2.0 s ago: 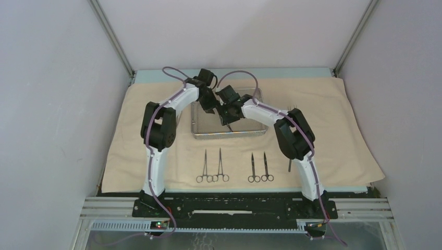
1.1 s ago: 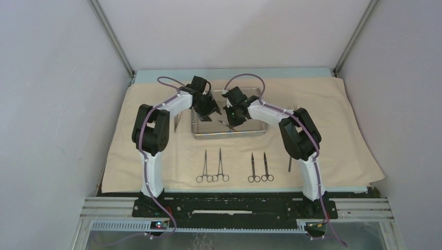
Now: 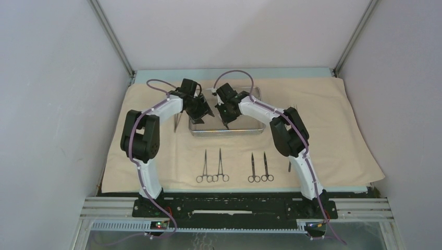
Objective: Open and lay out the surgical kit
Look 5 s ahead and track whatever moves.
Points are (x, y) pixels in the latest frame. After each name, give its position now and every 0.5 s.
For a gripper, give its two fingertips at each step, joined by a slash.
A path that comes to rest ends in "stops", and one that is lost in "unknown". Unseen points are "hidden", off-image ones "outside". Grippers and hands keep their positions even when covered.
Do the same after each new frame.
slim metal scalpel handle: (223, 120) (219, 122) (218, 123) (217, 124) (213, 125) (207, 126) (208, 126) (214, 127) (217, 128) stops
robot's left gripper: (204, 122)/(213, 116) (206, 127)/(215, 121) (205, 130)/(214, 124) (201, 134)/(211, 128) (206, 136)/(215, 130) (205, 128)/(212, 123) (206, 127)/(209, 125) (209, 125)/(209, 125) (210, 124)/(210, 124) (210, 123)/(210, 123) (208, 119)/(208, 119)
robot's right gripper: (225, 124)/(225, 124) (217, 132)/(217, 132) (216, 134)/(216, 134) (217, 133)/(217, 133) (221, 128)/(221, 128) (221, 124)/(221, 124) (222, 124)/(222, 124) (224, 126)/(227, 125) (223, 129)/(227, 127) (226, 131)/(230, 128) (227, 130)/(231, 128)

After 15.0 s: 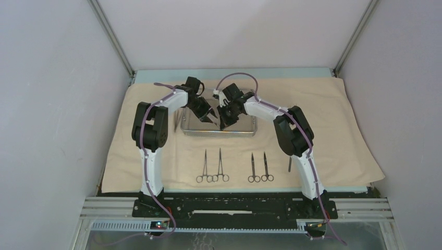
slim metal scalpel handle: (213, 121) (213, 121) (214, 119) (216, 114) (218, 110) (225, 106) (233, 106) (240, 105) (255, 123) (274, 147) (286, 163)
robot's left gripper: (212, 122)/(216, 118) (212, 122)/(216, 118) (217, 123)/(219, 121) (218, 122)/(218, 122) (217, 112)/(217, 112) (223, 93)/(223, 93) (239, 104)/(239, 104) (243, 109)/(243, 109) (234, 114)/(240, 112) (217, 120)/(227, 119) (214, 120)/(224, 119)
robot's right gripper: (222, 128)/(222, 128) (222, 127)/(222, 127) (221, 127)/(221, 127) (220, 124)/(221, 124) (226, 109)/(231, 109) (235, 106)/(240, 107) (240, 96)/(245, 97) (239, 98)/(240, 98) (251, 107)/(251, 107) (282, 156)/(282, 156) (287, 155)/(289, 155)

